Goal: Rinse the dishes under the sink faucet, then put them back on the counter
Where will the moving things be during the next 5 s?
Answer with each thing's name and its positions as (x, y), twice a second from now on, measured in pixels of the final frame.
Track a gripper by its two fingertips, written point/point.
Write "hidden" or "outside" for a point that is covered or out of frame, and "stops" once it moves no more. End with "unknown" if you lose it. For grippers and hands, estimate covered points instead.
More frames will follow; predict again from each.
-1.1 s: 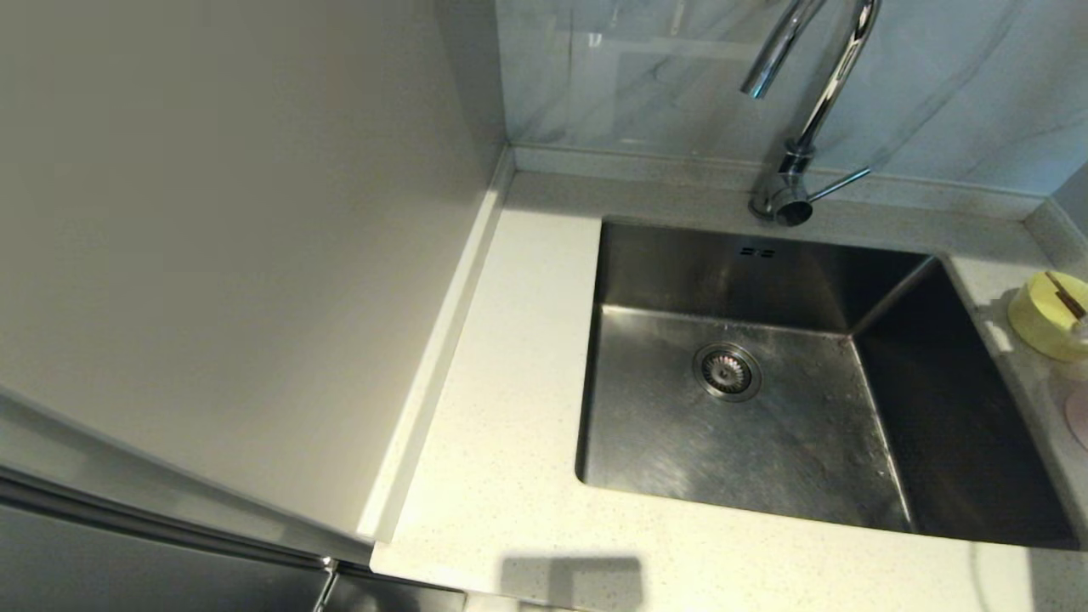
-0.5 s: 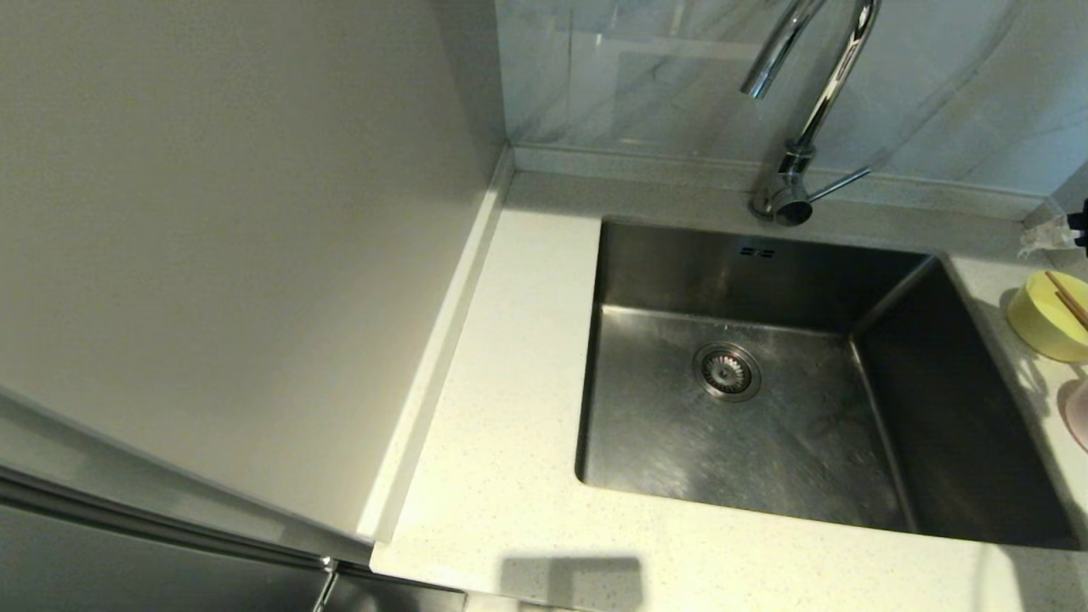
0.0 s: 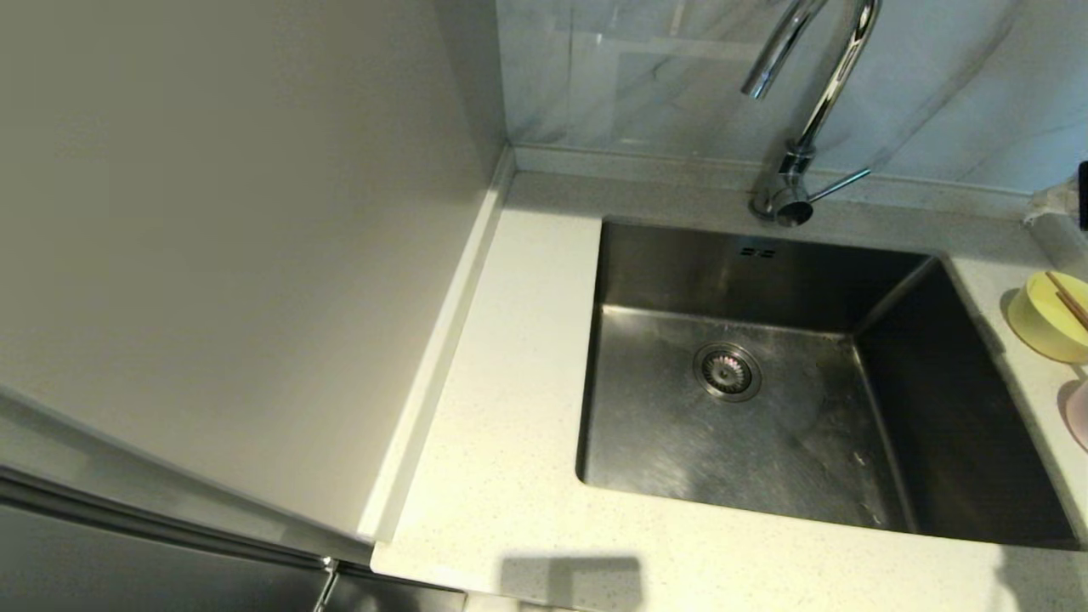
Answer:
robot's right gripper: (1040, 204)/outside outside outside outside outside outside outside outside outside stops

